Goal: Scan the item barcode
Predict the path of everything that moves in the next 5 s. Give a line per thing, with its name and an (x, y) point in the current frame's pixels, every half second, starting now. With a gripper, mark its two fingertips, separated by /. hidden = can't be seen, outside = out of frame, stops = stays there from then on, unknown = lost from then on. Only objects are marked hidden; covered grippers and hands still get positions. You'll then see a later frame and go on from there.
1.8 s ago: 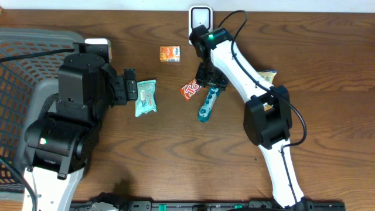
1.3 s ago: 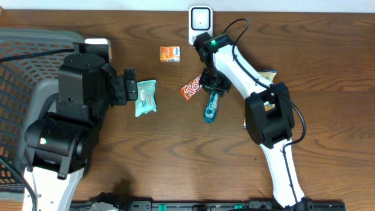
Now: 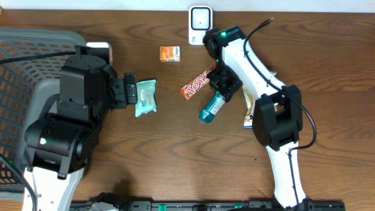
teal mouthwash bottle: (215, 104) (225, 95) (223, 86) (211, 61) (195, 28) (193, 17) (198, 25) (242, 26) (330, 57) hidden hidden
robot's right gripper: (220, 95)/(226, 99) (230, 80)/(236, 85) (226, 76)/(232, 82) (218, 44)/(224, 50) (197, 8)/(203, 11) (202, 5)/(205, 7) (202, 14)/(204, 18) (241, 13)/(245, 18) (351, 54)/(357, 60) outside outside

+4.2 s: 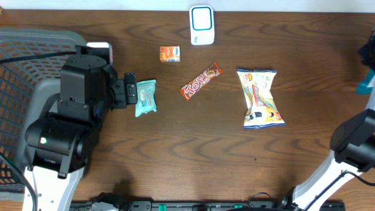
teal mouthwash bottle: (369, 80) hidden hidden hidden hidden hidden hidden (374, 128) stops
yellow and white snack bag: (260, 98) (260, 98) (260, 98) (260, 98) (261, 99) (263, 100) (266, 100) (251, 104) (216, 112) (208, 114) (204, 104)
robot's right gripper: outside outside outside outside (271, 61)/(296, 70) (241, 89)/(262, 87) (250, 96)/(262, 95) (257, 103)/(258, 103) (205, 105)/(205, 105) (199, 104)/(200, 105) (196, 98)/(197, 98)

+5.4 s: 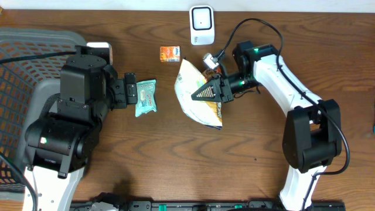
yellow and white snack bag: (198, 95) (203, 100) (206, 118) (212, 138) (216, 137) (217, 123) (218, 83) (217, 49) (213, 40) (237, 49) (305, 60)
robot's right gripper: (192, 96)/(192, 96) (191, 98)/(191, 98) (203, 116)/(203, 116) (206, 141)/(206, 140) (217, 156)/(216, 156) (211, 120)/(211, 119) (218, 78)/(218, 78) (210, 43)/(210, 43) (203, 36)/(203, 36) (222, 45)/(222, 45) (320, 57)/(321, 57)

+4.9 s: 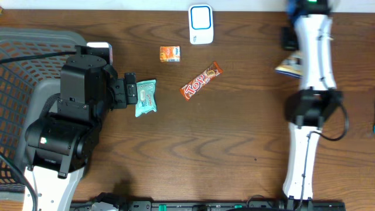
yellow and white snack bag: (299, 55) (330, 77) (355, 95) stops
red Top candy bar: (201, 80) (201, 80) (201, 80) (201, 80) (201, 80) (201, 80) (202, 81) (208, 94) (211, 98) (215, 104) (213, 101)
robot's right gripper: (301, 50)/(302, 50) (352, 88)/(362, 92) (350, 41)/(374, 63) (226, 39)/(249, 47) (193, 66)/(209, 72) (191, 65)/(204, 73) (192, 73)/(203, 79) (200, 85)/(210, 90) (206, 94)/(215, 98) (205, 97)/(218, 101) (216, 106)/(216, 106)

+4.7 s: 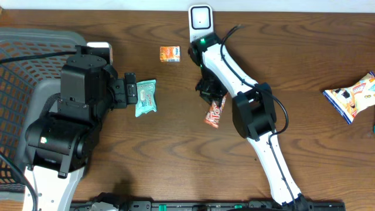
red Top candy bar: (217, 105) (210, 99) (178, 88) (162, 78) (159, 81) (169, 80) (195, 88) (224, 108) (226, 118) (226, 106) (224, 67)
robot's right gripper: (212, 104)/(219, 106) (212, 99)/(212, 99) (175, 93)/(175, 93) (162, 83)/(162, 83) (159, 83)/(159, 83) (159, 80)/(159, 80) (188, 90)/(188, 90) (227, 114)/(227, 114) (226, 116)/(226, 116) (228, 118)/(228, 118) (226, 82)/(226, 82)

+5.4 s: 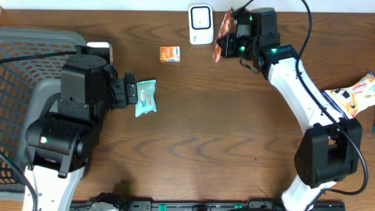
red Top candy bar: (223, 35) (209, 7) (202, 12) (229, 28) (319, 57) (334, 85) (336, 88) stops
robot's right gripper: (218, 39)/(218, 39) (208, 5)/(208, 5) (201, 13)/(201, 13) (232, 27)/(232, 27) (322, 59)/(322, 59) (332, 67)/(351, 83) (271, 15)/(297, 29) (179, 43)/(196, 44) (169, 42)/(183, 43) (171, 46)/(182, 48) (173, 54)/(176, 54)

